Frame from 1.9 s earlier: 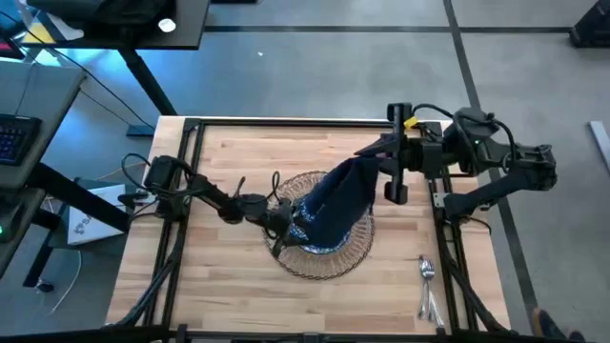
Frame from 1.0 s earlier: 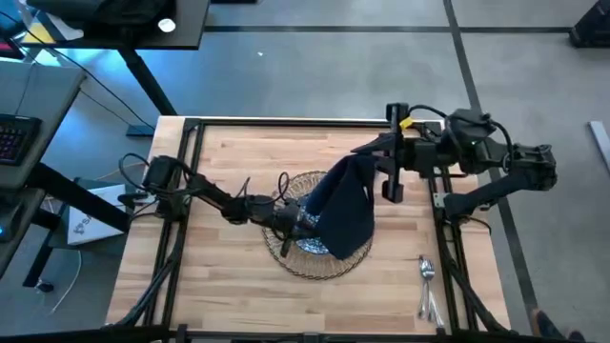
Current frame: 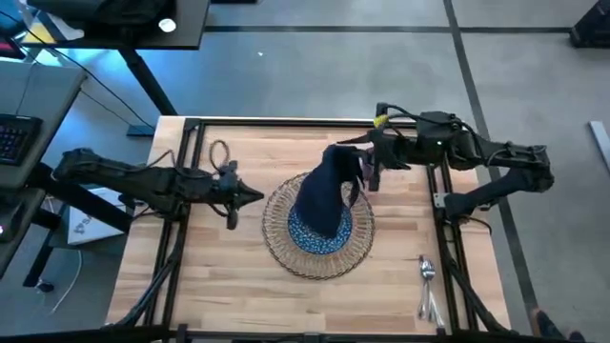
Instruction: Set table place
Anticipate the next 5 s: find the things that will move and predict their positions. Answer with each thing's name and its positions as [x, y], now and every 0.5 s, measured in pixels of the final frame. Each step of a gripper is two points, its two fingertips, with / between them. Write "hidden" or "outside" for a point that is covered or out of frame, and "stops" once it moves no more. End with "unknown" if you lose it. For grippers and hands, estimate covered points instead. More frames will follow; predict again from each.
navy blue cloth napkin: [326, 191] [329, 208] [335, 211] [335, 206] [334, 204] stops
left gripper: [264, 197]/[264, 194] [288, 202]/[289, 189] [301, 230]/[306, 212] [297, 247]/[304, 230] [296, 242]/[301, 226] [298, 239]/[304, 223] [302, 234]/[305, 223] [298, 228]/[299, 224] [295, 228]/[296, 224] [300, 233]/[304, 222] [300, 232]/[303, 220]
right gripper: [336, 142]/[338, 145] [339, 158]/[341, 161] [342, 162]/[344, 165] [341, 159]/[343, 162] stops

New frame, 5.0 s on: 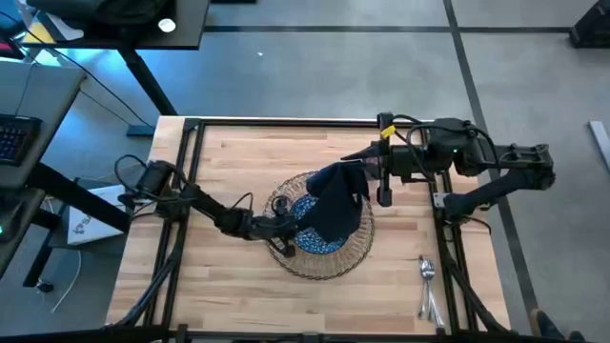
navy blue cloth napkin: [335, 200] [335, 202] [335, 202] [328, 197] [313, 190] [300, 174] [287, 157] [284, 148] [290, 165] [285, 134] [281, 154]
left gripper: [300, 232]/[303, 220] [304, 235]/[308, 223] [304, 227]/[305, 222] [293, 213]/[292, 209] [269, 182]/[266, 179] [253, 161]/[250, 157] [237, 139]/[234, 135] [238, 136]/[235, 132] [241, 144]/[239, 140] [251, 128]/[248, 124] [245, 141]/[242, 137]
right gripper: [340, 157]/[342, 160] [340, 158]/[342, 161] [339, 158]/[341, 161] [338, 158]/[340, 161] [331, 158]/[333, 161] [326, 148]/[328, 151] [322, 138]/[323, 142] [327, 140]/[328, 144] [332, 138]/[333, 142] [335, 128]/[336, 131] [334, 136]/[335, 140]

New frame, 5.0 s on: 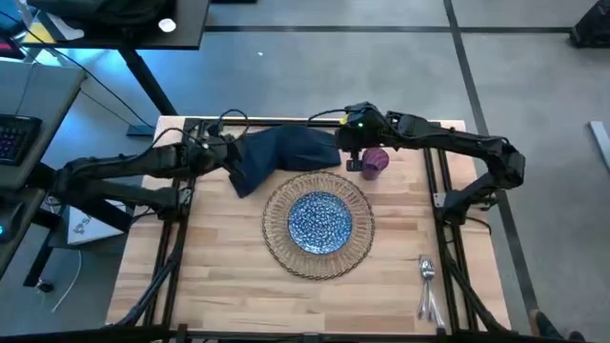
left gripper: [245, 141]/[242, 137] [254, 167]/[248, 155] [254, 182]/[250, 170] [257, 186]/[252, 172] [258, 182]/[252, 171] [255, 179]/[250, 171] [245, 174]/[241, 170] [231, 167]/[227, 164] [232, 165]/[229, 162] [244, 167]/[242, 163] [250, 175]/[247, 168]
right gripper: [334, 136]/[335, 140] [315, 140]/[316, 150] [310, 145]/[311, 156] [308, 146]/[310, 158] [305, 151]/[307, 163] [305, 155]/[307, 164] [310, 155]/[311, 160] [318, 151]/[319, 156] [320, 152]/[321, 157] [318, 156]/[319, 161] [311, 165]/[313, 170]

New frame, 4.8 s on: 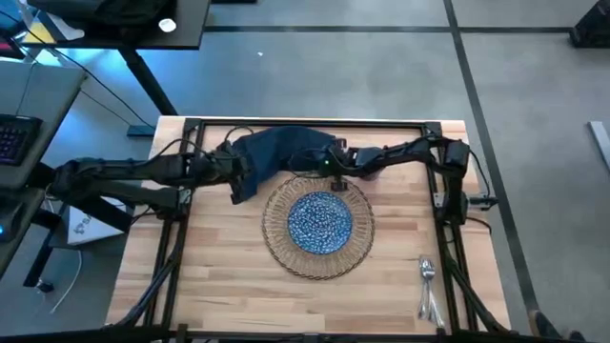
navy blue cloth napkin: [274, 156] [271, 160] [268, 165] [269, 176] [268, 178] [267, 178] [267, 178] [268, 175] [270, 175] [272, 168] [272, 151]
left gripper: [251, 170]/[248, 164] [250, 182]/[246, 174] [250, 194]/[245, 183] [252, 199]/[248, 186] [253, 204]/[249, 190] [256, 208]/[251, 193] [250, 197]/[247, 192] [240, 188]/[236, 185] [235, 183]/[231, 180] [237, 169]/[234, 166] [238, 148]/[236, 145]
right gripper: [315, 160]/[315, 165] [307, 172]/[309, 176] [299, 186]/[302, 189] [295, 202]/[298, 204] [296, 204]/[299, 207] [296, 203]/[299, 206] [297, 202]/[300, 204] [301, 201]/[304, 203] [302, 196]/[306, 198] [301, 180]/[304, 182] [301, 155]/[303, 158]

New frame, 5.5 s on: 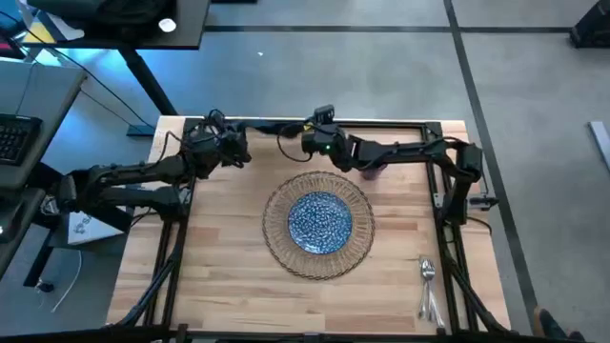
navy blue cloth napkin: [269, 130] [282, 141] [284, 149] [281, 166] [276, 177] [273, 183] [271, 180] [281, 173] [290, 167] [287, 164] [283, 162]
left gripper: [236, 129]/[234, 125] [249, 136]/[246, 132] [250, 151]/[248, 147] [248, 167]/[247, 163] [243, 172]/[242, 167] [238, 177]/[237, 172] [236, 173]/[234, 168] [239, 167]/[237, 162] [243, 169]/[241, 164] [243, 166]/[242, 161] [250, 174]/[247, 168]
right gripper: [304, 127]/[306, 131] [308, 131]/[309, 135] [315, 144]/[316, 149] [317, 159]/[318, 164] [315, 158]/[317, 163] [318, 153]/[320, 157] [320, 148]/[323, 152] [325, 145]/[328, 149] [328, 143]/[331, 147] [321, 144]/[324, 147] [319, 154]/[321, 158]

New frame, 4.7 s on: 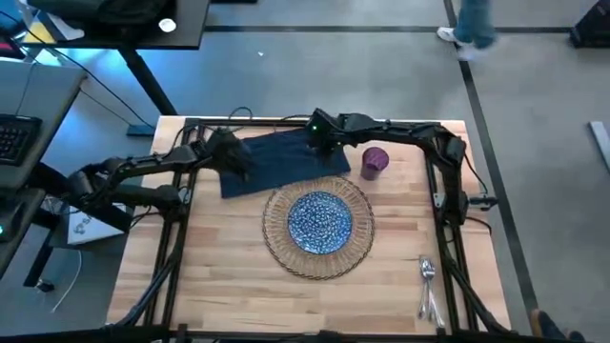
navy blue cloth napkin: [284, 163] [282, 162] [272, 166] stops
round woven wicker placemat: [318, 225] [318, 225] [318, 225] [319, 223] [319, 221] [321, 217] [322, 220] [325, 237] [334, 251] stops
blue speckled plate: [320, 223] [320, 223] [320, 223] [321, 221] [321, 218] [322, 214] [323, 218] [326, 235] [335, 249] stops
left gripper: [243, 163]/[241, 158] [254, 181]/[252, 175] [242, 176]/[240, 171] [241, 175]/[239, 170] [239, 172]/[237, 168] [241, 172]/[239, 167] [243, 171]/[241, 167] [238, 172]/[237, 167] [234, 173]/[232, 169] stops
right gripper: [317, 143]/[320, 147] [319, 162]/[322, 166] [313, 161]/[315, 165] [315, 164]/[318, 167] [320, 170]/[323, 172] [322, 170]/[326, 172] [321, 174]/[325, 176] [323, 189]/[327, 191] [332, 202]/[336, 203] [317, 203]/[321, 204] [311, 207]/[316, 209]

